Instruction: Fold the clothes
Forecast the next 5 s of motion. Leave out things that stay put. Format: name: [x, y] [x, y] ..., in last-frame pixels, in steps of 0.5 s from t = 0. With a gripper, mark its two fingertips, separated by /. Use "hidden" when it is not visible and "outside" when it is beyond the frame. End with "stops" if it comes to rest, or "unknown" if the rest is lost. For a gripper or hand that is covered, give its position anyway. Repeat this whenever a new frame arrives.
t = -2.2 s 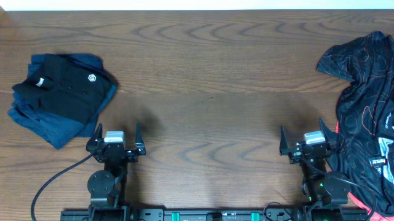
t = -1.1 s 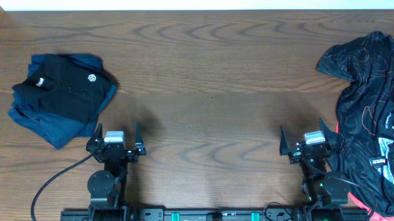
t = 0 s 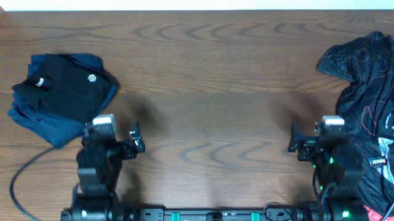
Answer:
black patterned jersey: [368, 112] [368, 112] [368, 112] [368, 112] [368, 112] [368, 112] [368, 112] [363, 109] [340, 96] [311, 91] [292, 92]
red printed shirt: [371, 168] [371, 168] [371, 168] [371, 168] [371, 168] [371, 168] [371, 168] [371, 167] [369, 162] [362, 156] [357, 157]
robot's left gripper: [104, 125]/[137, 121] [109, 130]/[141, 126] [109, 130]/[140, 126] [109, 130]/[141, 126] [109, 130]/[141, 126] [109, 130]/[140, 126] [109, 130]/[141, 126] [109, 130]/[141, 126] [109, 129]/[141, 125] [112, 129]/[143, 125] [116, 124]/[145, 115]
robot's right gripper: [293, 123]/[328, 124] [289, 119]/[321, 120] [318, 136]/[343, 148] [332, 148]/[343, 155] [337, 154]/[337, 154] [334, 143]/[354, 158] [334, 155]/[349, 166] [340, 161]/[340, 161] [295, 99]/[295, 99] [214, 91]/[214, 91] [234, 83]/[263, 80]

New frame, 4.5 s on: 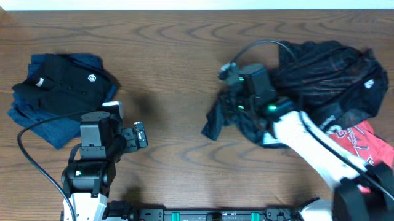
black patterned jersey: [311, 91] [292, 92] [285, 92] [285, 92] [285, 92] [276, 90] [261, 90] [253, 93] [250, 92] [248, 91] [246, 92]
red printed shirt: [362, 156] [357, 157] [355, 158] [355, 158] [355, 158] [354, 158] [351, 156] [348, 155] [353, 153] [368, 146] [376, 139]
robot's left gripper: [112, 129]/[143, 125] [116, 124]/[145, 115] [161, 117]/[186, 111] [206, 124]/[226, 120] [226, 128]/[230, 127] [176, 97]/[176, 97] [143, 92]/[143, 91] [123, 86]/[123, 86] [122, 87]/[122, 87] [122, 91]/[123, 90] [123, 85]/[124, 85]
robot's right gripper: [214, 91]/[214, 91] [234, 83]/[263, 80] [300, 106]/[330, 119] [302, 110]/[332, 124] [302, 113]/[332, 127] [303, 116]/[331, 129] [300, 103]/[325, 113] [317, 105]/[317, 105] [316, 91]/[316, 91] [383, 115]/[383, 115] [379, 95]/[384, 99]

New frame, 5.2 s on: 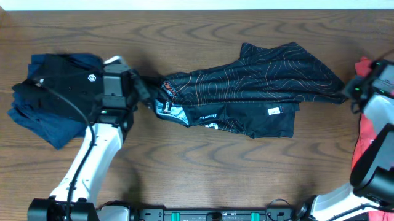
black patterned jersey: [246, 92] [235, 87] [233, 82] [233, 82] [233, 82] [232, 83] [229, 90] [224, 98] stops
robot's left gripper: [134, 80]/[135, 80] [131, 39]/[132, 39] [136, 81]/[163, 74] [196, 115]/[223, 108] [229, 138]/[250, 131] [242, 132]/[246, 130] [196, 140]/[197, 140] [168, 142]/[169, 142] [168, 142]/[168, 142] [168, 142]/[168, 141] [160, 145]/[179, 140]
robot's right gripper: [353, 86]/[358, 89] [319, 106]/[326, 109] [317, 108]/[325, 112] [316, 110]/[324, 114] [316, 111]/[324, 115] [316, 111]/[323, 115] [315, 114]/[323, 118] [301, 121]/[311, 124] [297, 139]/[307, 143] [299, 138]/[301, 139] [301, 129]/[301, 129]

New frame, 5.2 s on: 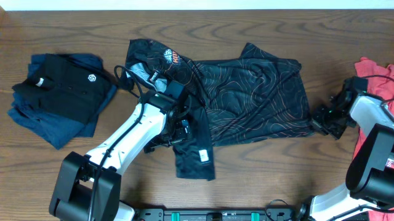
robot's left gripper: [155, 148]/[184, 141] [185, 130]/[209, 132] [193, 124]/[215, 125] [194, 116]/[215, 116] [195, 118]/[211, 116] [204, 116]/[205, 116] [200, 114]/[201, 114] [198, 121]/[201, 121] [198, 117]/[206, 117] [203, 115]/[203, 115] [176, 104]/[176, 104]
robot's right gripper: [312, 128]/[312, 128] [319, 133]/[319, 133] [320, 134]/[320, 134] stops

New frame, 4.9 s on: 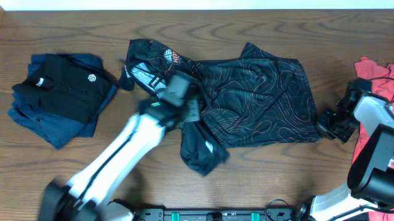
black patterned jersey: [227, 101] [223, 93] [212, 112] [237, 120] [234, 88] [285, 44] [313, 50] stops
robot's left gripper: [189, 109]/[190, 109] [143, 98]/[143, 98] [116, 99]/[117, 98] [121, 84]/[122, 84] [144, 18]/[144, 18] outside [155, 28]/[156, 28] [188, 45]/[202, 44] [228, 58]/[245, 58] [241, 64]/[256, 60] [252, 69]/[265, 62]
robot's right gripper: [321, 134]/[321, 134] [338, 123]/[338, 123] [380, 101]/[380, 101] outside [372, 28]/[372, 28] outside outside [382, 56]/[382, 56] [380, 58]/[380, 58] stops

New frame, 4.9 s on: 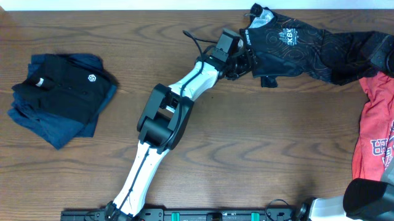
black patterned jersey: [313, 50] [313, 50] [313, 50] [309, 53] [307, 55] [307, 55] [307, 55] [307, 55] [307, 55] [297, 57] [268, 60]
robot's left gripper: [249, 69]/[263, 62] [259, 69]/[271, 61] [261, 65]/[262, 64] [248, 58]/[249, 57] [238, 61]/[240, 60] [239, 57]/[241, 56] [240, 52]/[242, 51] [237, 54]/[240, 53] [238, 51]/[238, 51] [220, 55]/[220, 55] [154, 27]/[155, 27]

